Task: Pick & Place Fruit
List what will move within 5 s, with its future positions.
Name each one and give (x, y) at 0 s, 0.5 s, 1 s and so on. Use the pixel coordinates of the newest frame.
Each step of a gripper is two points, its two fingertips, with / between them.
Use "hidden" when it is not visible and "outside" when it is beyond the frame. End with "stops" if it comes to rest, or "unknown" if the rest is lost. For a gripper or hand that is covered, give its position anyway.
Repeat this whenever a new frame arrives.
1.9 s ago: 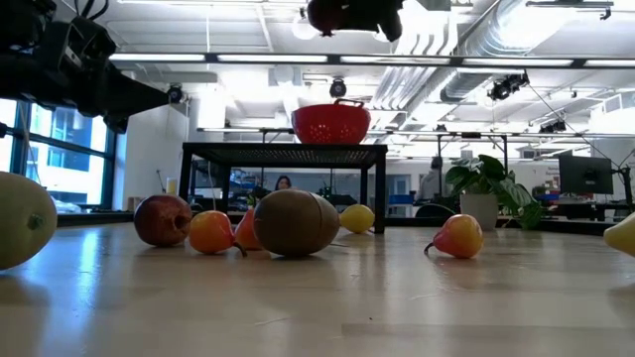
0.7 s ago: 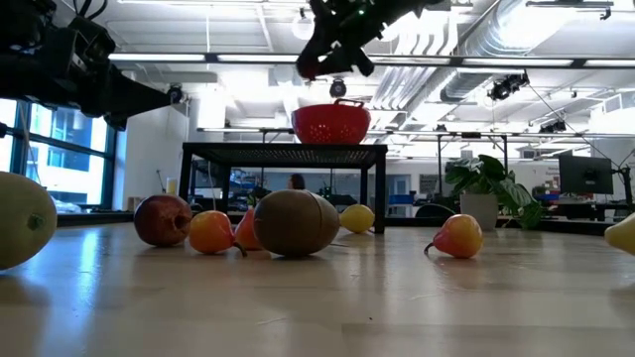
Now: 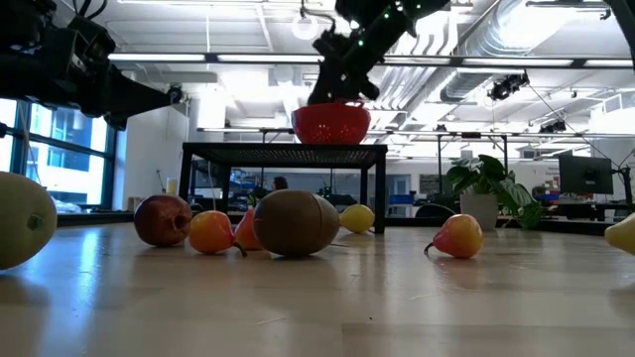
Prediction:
robot's right gripper: (313, 104)/(324, 111) (312, 122)/(324, 128) (312, 123)/(323, 128) (310, 112)/(322, 116) (312, 76)/(320, 81) (312, 77)/(315, 79) (311, 75)/(313, 77) (303, 65)/(305, 66) (303, 50)/(305, 52) (351, 25)/(352, 27) (387, 56)/(388, 59)

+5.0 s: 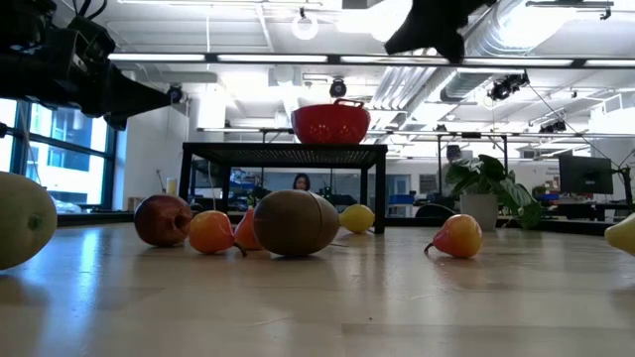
robot's right gripper: (385, 52)/(387, 55) (397, 101)/(399, 104) (400, 93)/(401, 97) (405, 78)/(406, 78) (429, 131)/(429, 131) (435, 168)/(435, 168) (439, 158)/(452, 176) (435, 158)/(453, 179) (444, 186)/(463, 204) (436, 186)/(455, 205) (446, 195)/(463, 211)

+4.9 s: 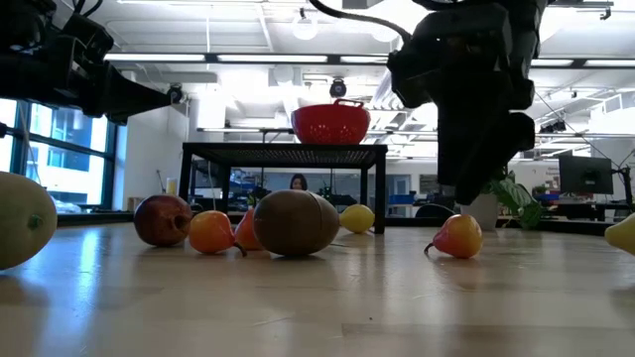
red-yellow pear: (459, 237) (459, 237) (459, 237) (458, 234) (452, 219) (428, 163) (378, 73) (346, 32) (336, 16) (322, 30) (329, 64)
robot's right gripper: (444, 188)/(461, 206) (438, 197)/(456, 216) (448, 243)/(465, 253) (450, 246)/(462, 254) (451, 244)/(460, 251) (419, 157)/(428, 173) (362, 60)/(370, 76) (333, 26)/(342, 38) (333, 7)/(342, 19) (309, 29)/(320, 38) (321, 65)/(330, 72)

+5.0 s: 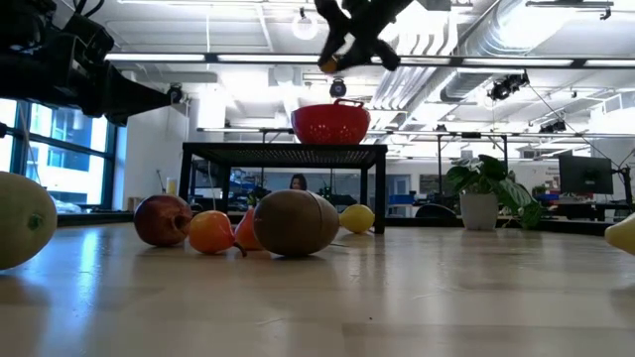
red-yellow pear: (329, 64) (329, 102) hidden hidden hidden hidden hidden hidden hidden hidden hidden
robot's right gripper: (321, 65)/(330, 72) (319, 99)/(329, 106) (326, 109)/(337, 115) (326, 110)/(340, 117) (326, 85)/(339, 94) (336, 63)/(340, 67) (345, 76)/(346, 76) (345, 92)/(345, 92) (341, 81)/(341, 81) (365, 89)/(365, 89) (428, 95)/(428, 95)

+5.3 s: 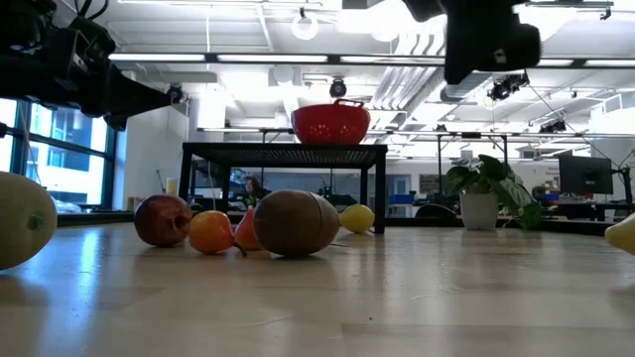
robot's right gripper: (452, 83)/(452, 83) (526, 65)/(526, 65) outside outside outside outside outside outside outside outside outside

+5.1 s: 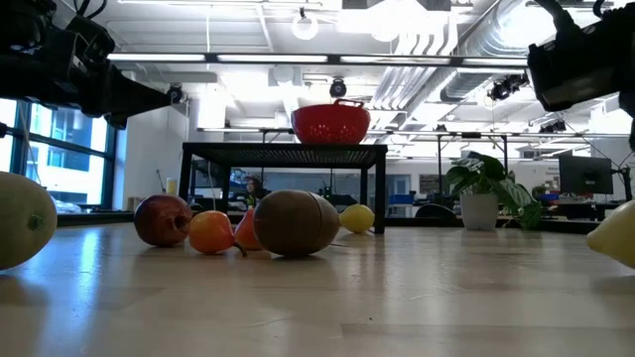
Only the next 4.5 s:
yellow lemon: (621, 235) (623, 235) (624, 235) (622, 235) (620, 236) (621, 235) (621, 235) (595, 230) (562, 225) (530, 219)
robot's right gripper: outside outside outside outside (618, 249)/outside outside outside outside outside (505, 230)/(527, 242)

